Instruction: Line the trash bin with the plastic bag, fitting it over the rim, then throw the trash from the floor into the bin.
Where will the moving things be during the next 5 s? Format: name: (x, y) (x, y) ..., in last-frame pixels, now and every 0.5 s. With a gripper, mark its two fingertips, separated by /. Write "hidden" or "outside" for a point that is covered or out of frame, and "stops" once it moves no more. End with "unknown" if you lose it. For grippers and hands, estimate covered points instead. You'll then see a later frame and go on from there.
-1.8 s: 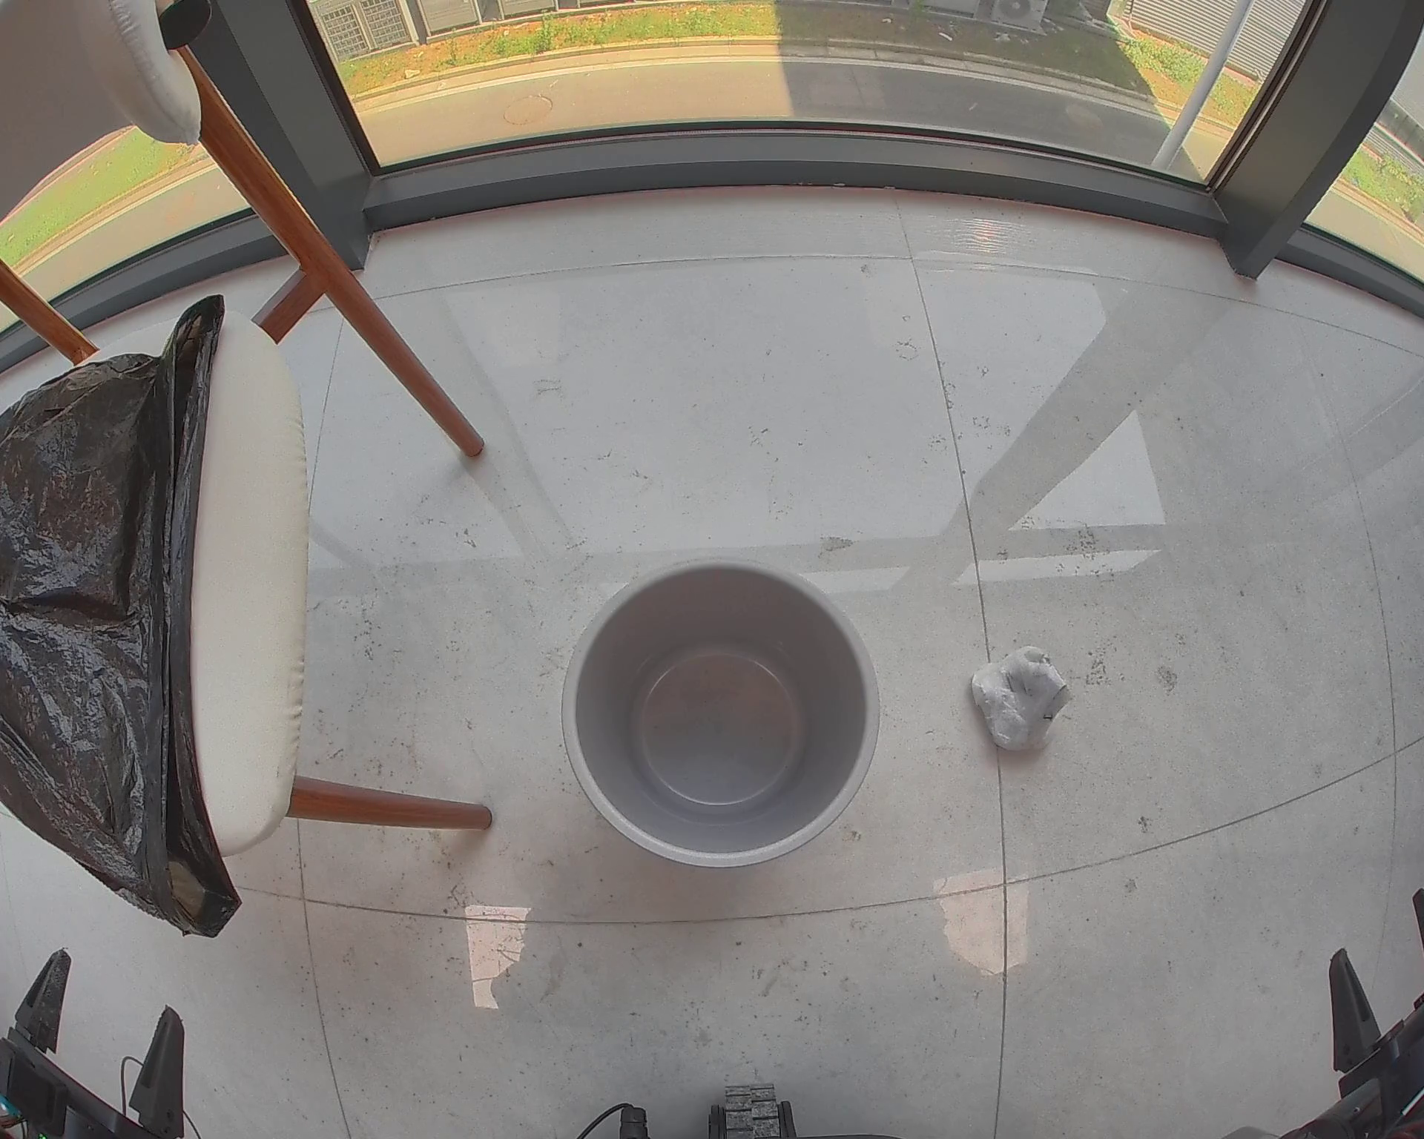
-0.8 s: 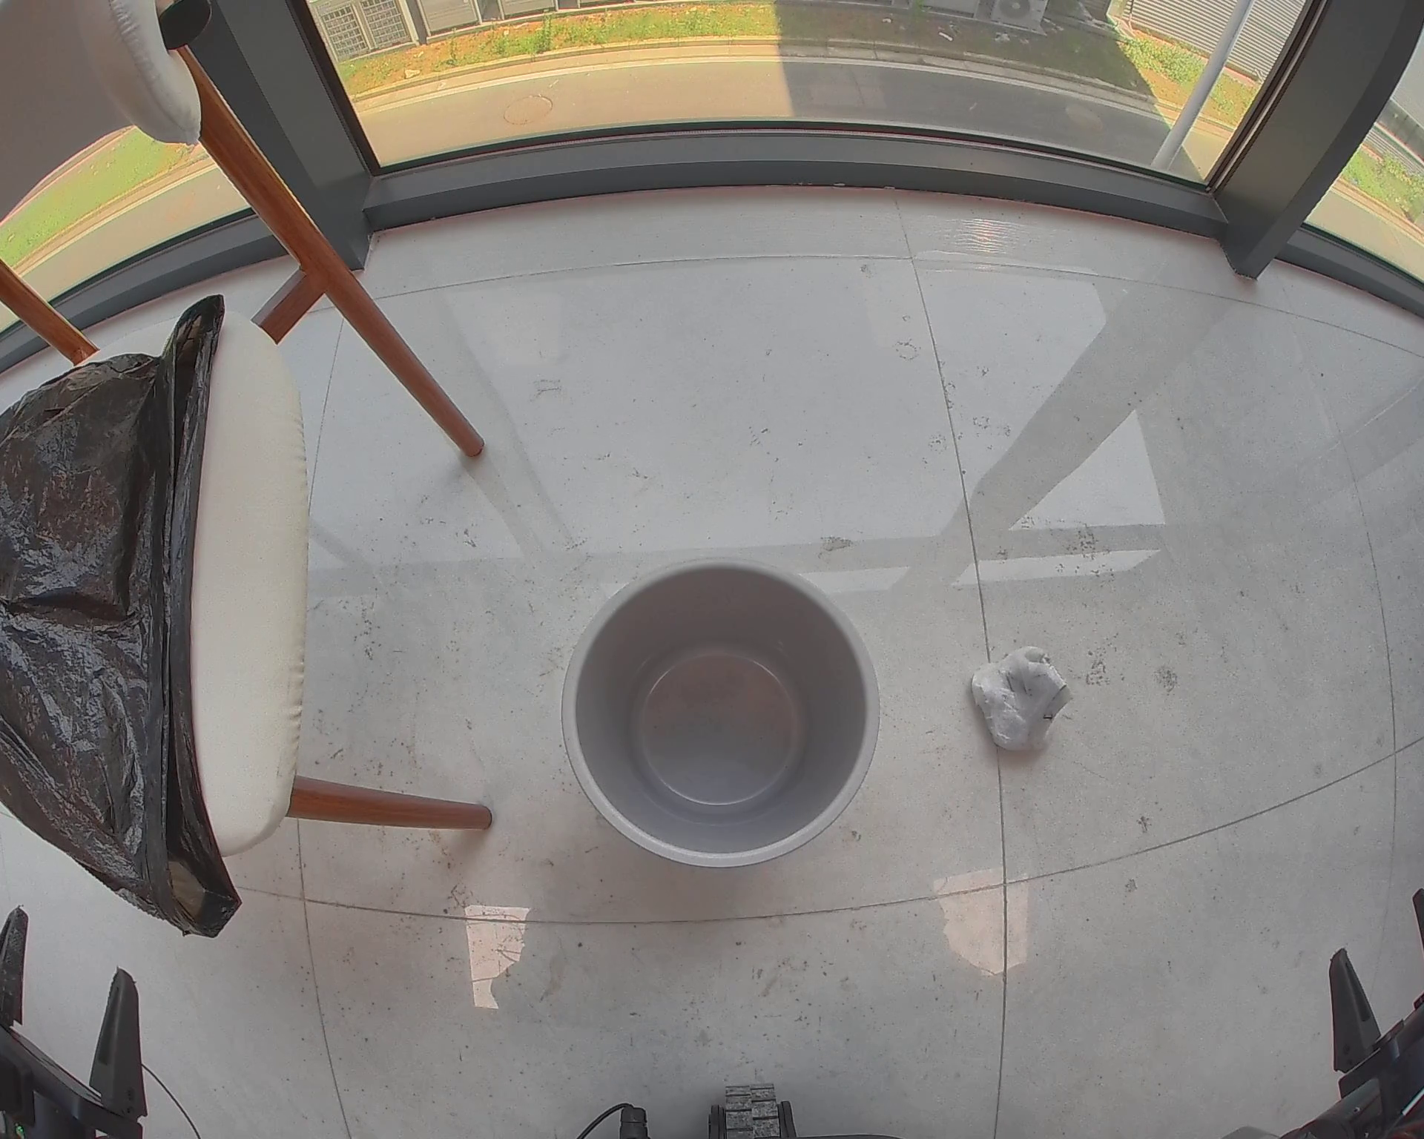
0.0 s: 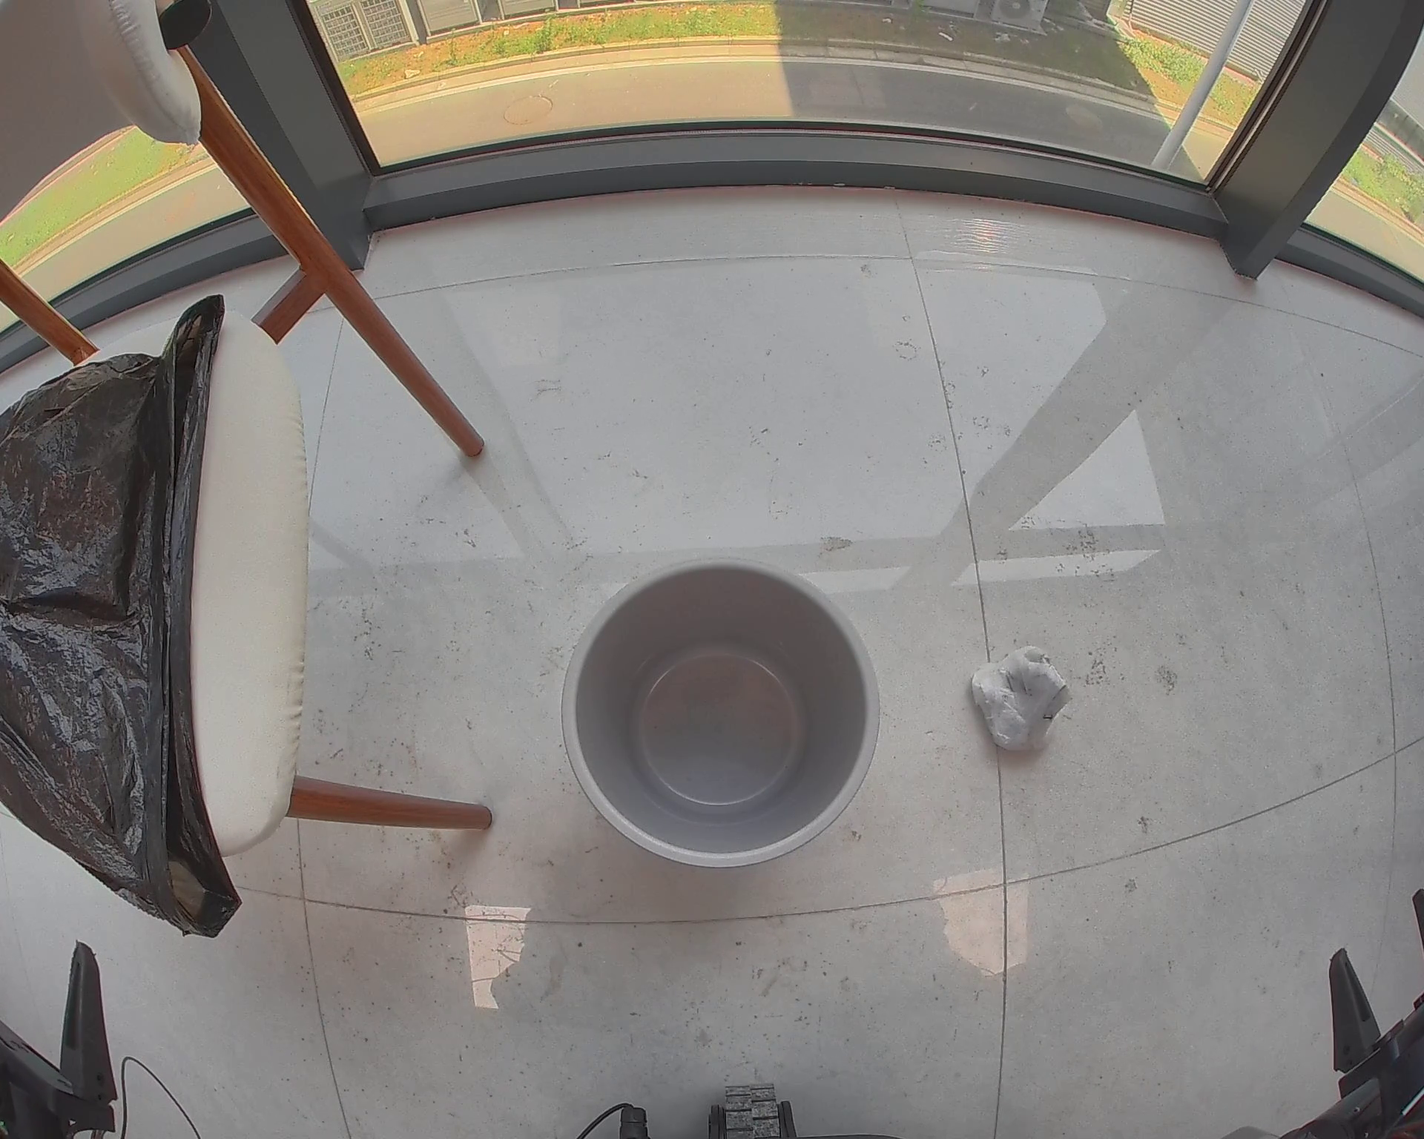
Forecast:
robot's left gripper: outside/(80, 941) outside/(55, 952) outside/(9, 878) outside/(46, 787) (30, 705)/(120, 744) (80, 587)/(176, 592) (105, 579)/(197, 560) (120, 598)/(213, 582) (122, 590)/(216, 581) (128, 562)/(221, 551) (174, 570)/(182, 569)

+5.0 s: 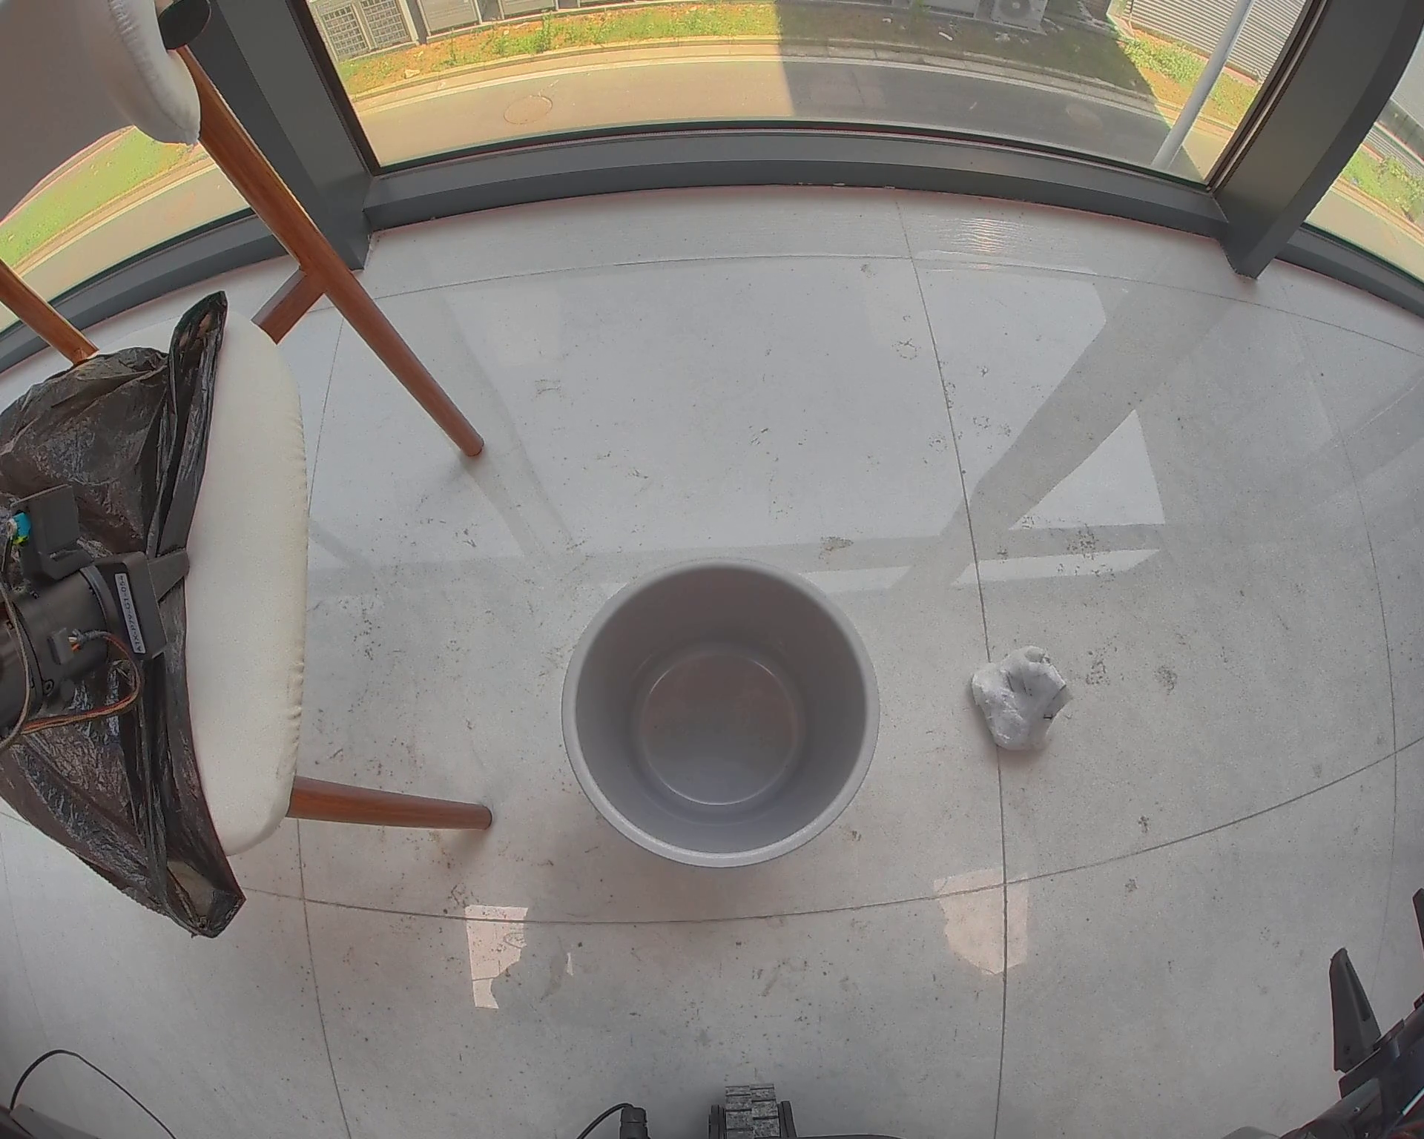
black plastic bag: (102, 610) (121, 620) (140, 630) (132, 599) (116, 556) (206, 518) (295, 479) (450, 490) (703, 574) (737, 647) (691, 651)
robot's left gripper: (174, 570)/(182, 569) (198, 561)/(204, 559) (211, 533)/(214, 526) (156, 486)/(150, 475) (108, 385)/(98, 371) (176, 356)/(163, 347) (299, 420)/(290, 415) (561, 339)/(559, 327) (809, 512)/(814, 502) (763, 614)/(768, 610) (692, 623)/(696, 621)

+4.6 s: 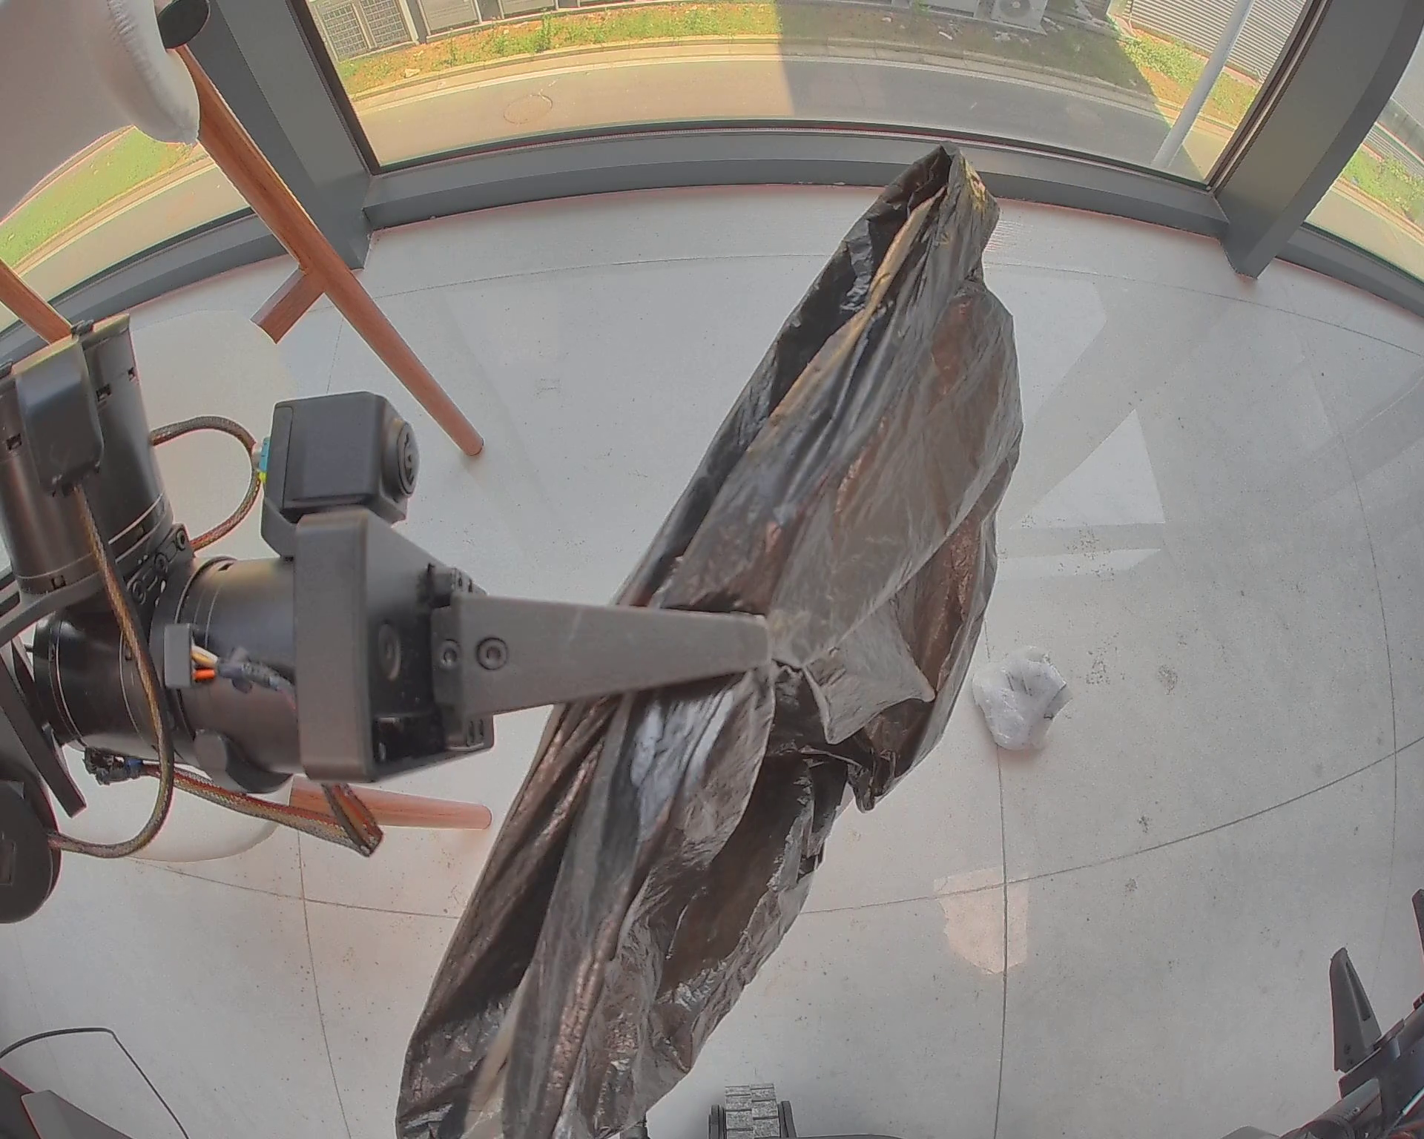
black plastic bag: (739, 656) (679, 650) (694, 723) (700, 772) (691, 783) (683, 784) (691, 787) (701, 797) stops
robot's left gripper: (753, 626)/(758, 623) (689, 637)/(692, 636) (705, 735)/(709, 737) (743, 753)/(749, 755) (717, 799)/(725, 802) (693, 800)/(701, 804) (702, 798)/(712, 801) (728, 819)/(738, 823) (714, 818)/(725, 822) (706, 821)/(716, 825) (706, 829)/(717, 834)
robot's right gripper: (1339, 956)/(1415, 902) (1339, 956)/(1415, 902) (1339, 956)/(1415, 902) (1339, 956)/(1415, 902) (1338, 957)/(1414, 902) (1338, 957)/(1414, 902) (1371, 929)/outside (1332, 911)/(1363, 848) (1188, 825)/(1221, 792) (956, 806)/(1038, 772) (818, 671)/(943, 677)

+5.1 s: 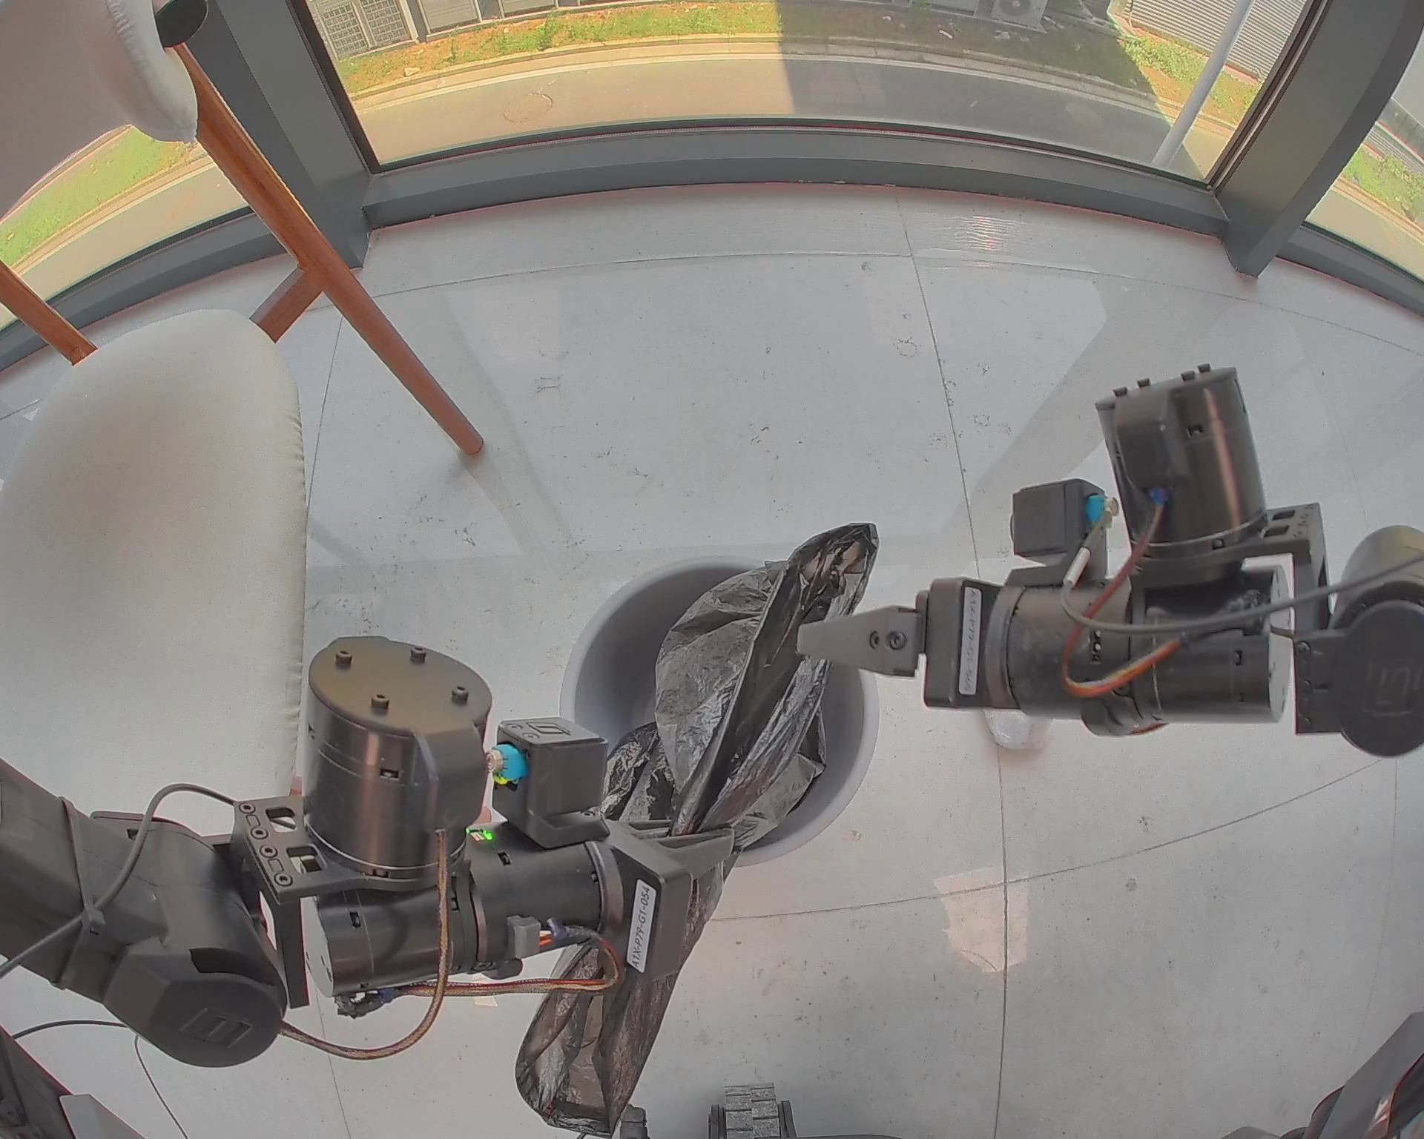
black plastic bag: (701, 803) (704, 806) (709, 807) (714, 806) (719, 801) (733, 779) (763, 728) stops
robot's left gripper: (711, 831)/(722, 836) (721, 843)/(732, 848) (721, 829)/(731, 834) (728, 829)/(738, 833) (728, 827)/(739, 831) (700, 801)/(804, 845) (654, 772)/(783, 816) (658, 817)/(779, 872) (670, 811)/(789, 866) (673, 780)/(792, 834) (724, 805)/(729, 808)
robot's right gripper: (806, 646)/(932, 659) (792, 602)/(918, 624) (812, 638)/(936, 655) (788, 646)/(889, 658) (828, 676)/(834, 677) (844, 659)/(850, 660) (847, 654)/(852, 655) (847, 653)/(853, 653) (854, 639)/(859, 640) (858, 635)/(864, 636) (863, 645)/(869, 645)

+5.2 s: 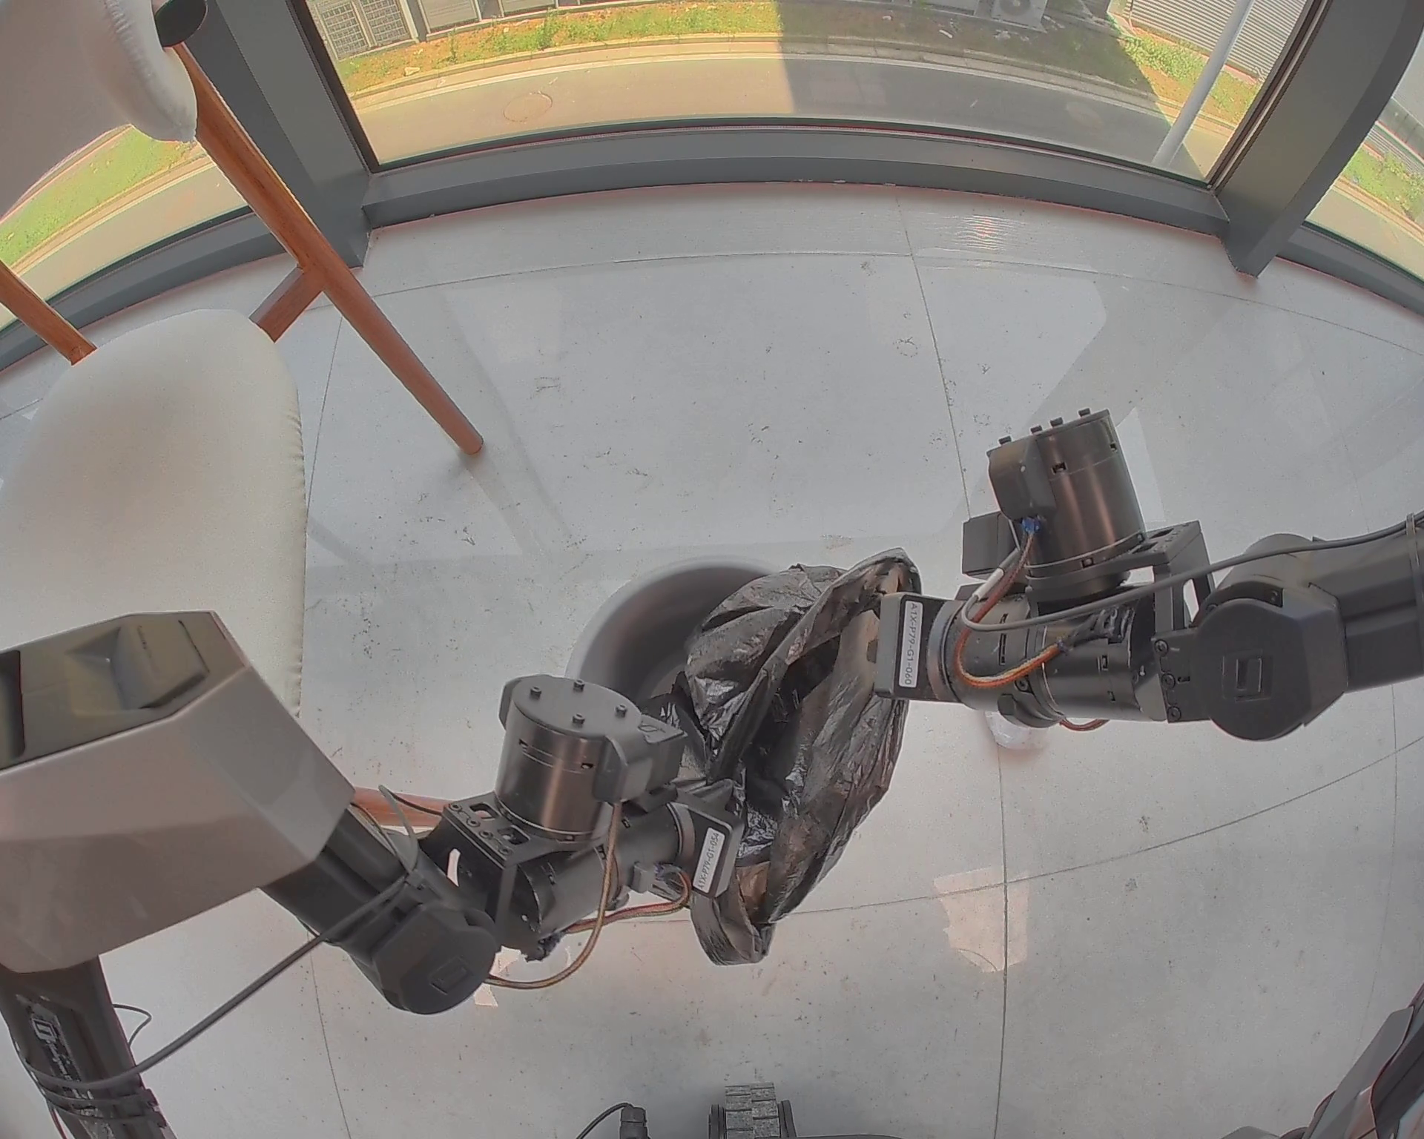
black plastic bag: (772, 739) (761, 720) (746, 709) (736, 713) (740, 725) (754, 740) (735, 709) (719, 694) (711, 683) (706, 683) (695, 683)
robot's left gripper: (713, 784)/(719, 786) (668, 688)/(675, 690) (655, 635)/(662, 635) (640, 610)/(647, 610) (696, 681)/(703, 682) (721, 710)/(728, 711) (649, 590)/(656, 589) (601, 564)/(606, 563) (573, 521)/(587, 519) (502, 525)/(615, 511) (472, 532)/(581, 520)
robot's right gripper: (874, 658)/(879, 658) (935, 682)/(940, 681) (928, 636)/(933, 635) (936, 651)/(940, 650) (960, 715)/(964, 714) (921, 695)/(993, 670) (929, 676)/(1010, 640) (969, 671)/(1049, 632) (980, 670)/(1060, 630) (986, 685)/(1066, 643) (998, 692)/(1077, 649)

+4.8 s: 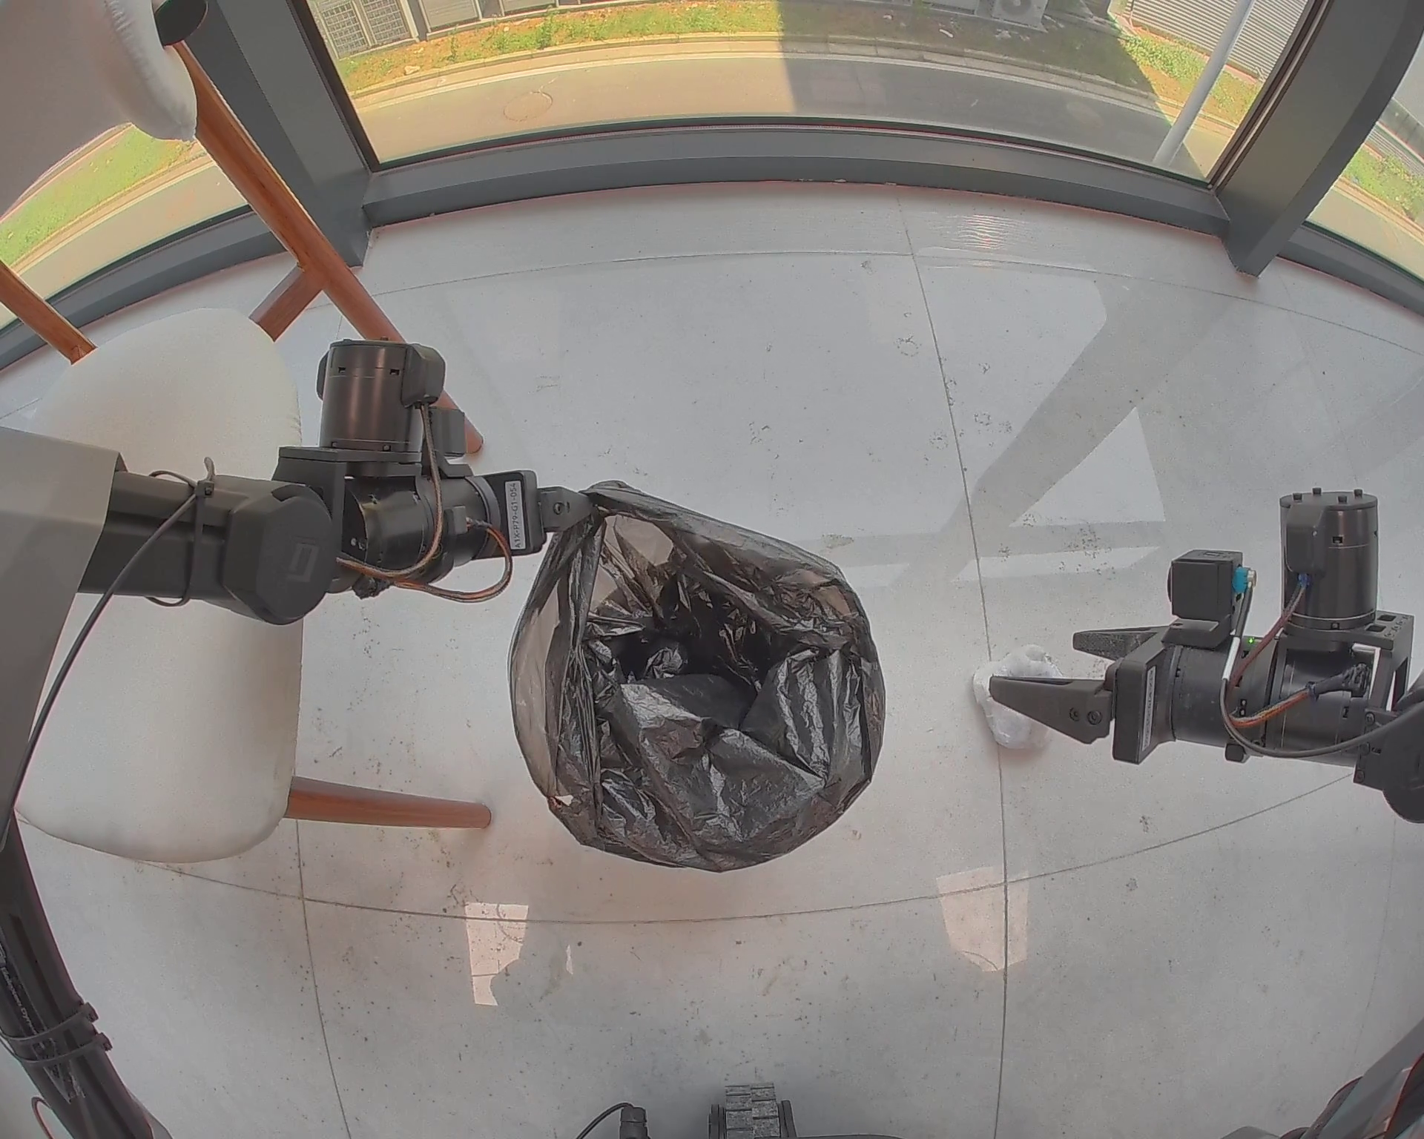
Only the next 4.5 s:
robot's left gripper: (468, 519)/(578, 507) (496, 587)/(607, 582) (504, 555)/(629, 552) (515, 600)/(649, 588) (516, 598)/(650, 583) (520, 563)/(653, 544) (520, 568)/(652, 549) (512, 542)/(642, 518) (514, 528)/(641, 505) (515, 510)/(645, 485)
robot's right gripper: (996, 692)/(1076, 649) (1000, 699)/(1081, 655) (984, 689)/(1068, 645) (854, 591)/(950, 562) (793, 590)/(889, 563) (841, 535)/(934, 520) (861, 567)/(950, 564) (998, 644)/(1075, 649) (1027, 669)/(1105, 668) (1016, 694)/(1089, 682)

